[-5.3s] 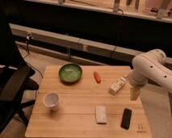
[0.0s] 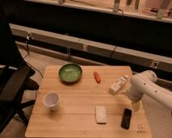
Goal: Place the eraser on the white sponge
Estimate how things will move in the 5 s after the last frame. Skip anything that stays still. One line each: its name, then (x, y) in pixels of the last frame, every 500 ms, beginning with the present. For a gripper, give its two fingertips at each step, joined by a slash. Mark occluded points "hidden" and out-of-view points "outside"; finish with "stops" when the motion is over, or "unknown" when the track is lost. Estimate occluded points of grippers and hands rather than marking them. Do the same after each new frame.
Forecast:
black eraser: (126, 119) (126, 118) (126, 118) (126, 117) (126, 117) (126, 116) (125, 116) (125, 115) (125, 115) stops
robot's right gripper: (135, 111)/(122, 96) (134, 112)/(121, 96) (134, 112)/(121, 97) (135, 112)/(121, 98) (138, 120)/(121, 108) (137, 123)/(121, 113) (131, 120)/(125, 116) (129, 118)/(128, 118) (129, 115)/(128, 115) (128, 113)/(127, 112) (131, 113)/(122, 109)

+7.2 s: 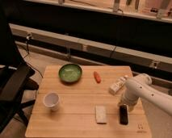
black eraser: (124, 115) (123, 114) (123, 113) (122, 112) (122, 112) (121, 111) (121, 110) (120, 109) (119, 109) (118, 108) (117, 107)
robot's right gripper: (135, 113)/(116, 105) (136, 113)/(117, 105) (130, 114)/(119, 110) (125, 112)/(123, 111) (124, 109)/(122, 109) (124, 107)/(122, 107) (122, 106)/(121, 105) (120, 104)/(119, 104) (120, 104)/(118, 103) (119, 103)/(117, 103) (117, 103)/(116, 103)

